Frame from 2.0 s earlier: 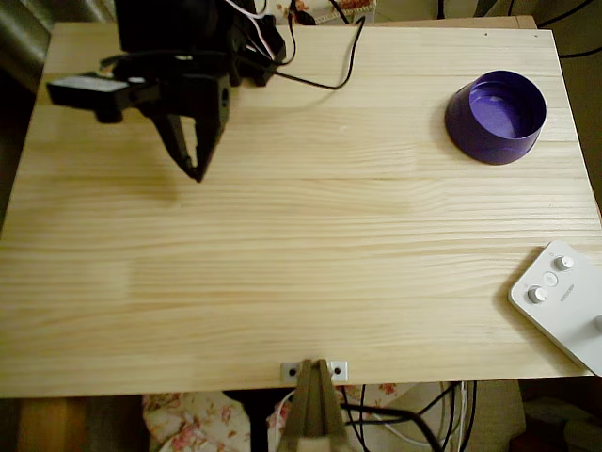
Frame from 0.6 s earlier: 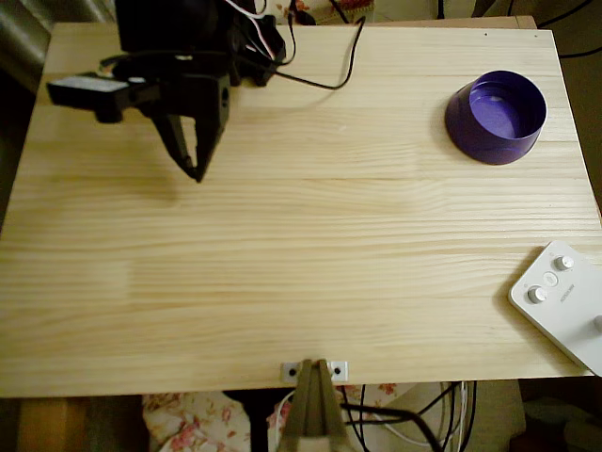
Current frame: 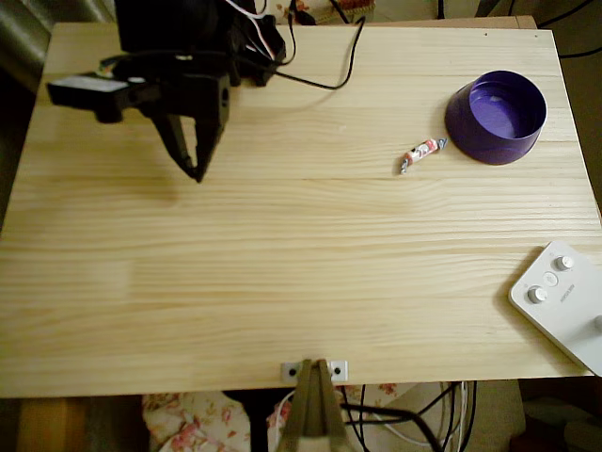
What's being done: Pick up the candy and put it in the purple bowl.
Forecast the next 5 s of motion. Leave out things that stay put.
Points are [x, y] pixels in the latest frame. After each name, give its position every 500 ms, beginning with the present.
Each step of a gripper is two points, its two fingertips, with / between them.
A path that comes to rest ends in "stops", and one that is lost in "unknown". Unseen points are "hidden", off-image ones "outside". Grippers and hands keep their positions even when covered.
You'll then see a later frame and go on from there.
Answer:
gripper: [197, 181]/[197, 181] [197, 181]/[197, 181] [197, 181]/[197, 181] [197, 181]/[197, 181] [200, 181]/[200, 181] [201, 180]/[201, 180] [197, 167]/[197, 167] [270, 146]/[270, 146] [339, 141]/[339, 141] [389, 138]/[389, 138] [404, 145]/[411, 157]

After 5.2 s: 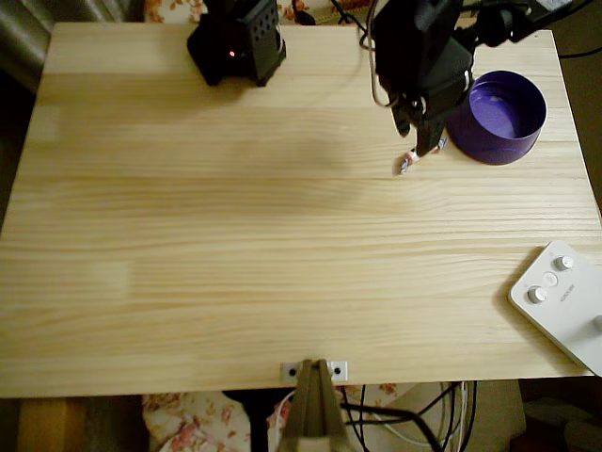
wrapped candy: [423, 153] [423, 153] [423, 153] [423, 152] [431, 143] [474, 110] [518, 76] [532, 72] [502, 109] [496, 117] [496, 117]
gripper: [407, 139]/[418, 154] [438, 126]/[454, 139] [409, 143]/[422, 157] [410, 149]/[416, 157] [413, 154]/[418, 161] [514, 92]/[519, 101] [544, 57]/[548, 66] [514, 70]/[518, 78] [510, 86]/[516, 100] [488, 94]/[489, 95] [407, 102]/[407, 103]

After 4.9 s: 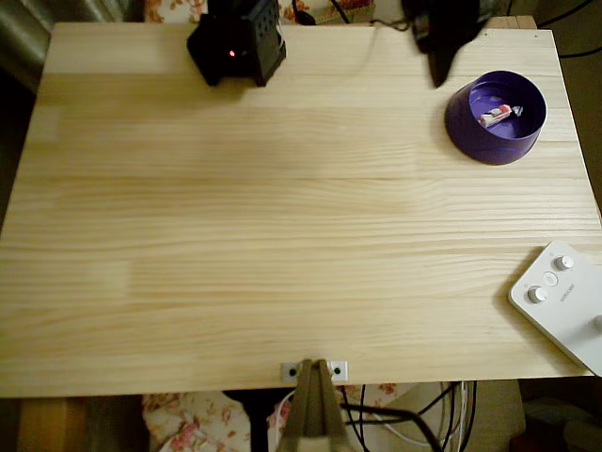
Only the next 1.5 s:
gripper: [438, 87]/[438, 87] [261, 176]/[261, 176] [177, 163]/[177, 162] [205, 172]/[205, 172]

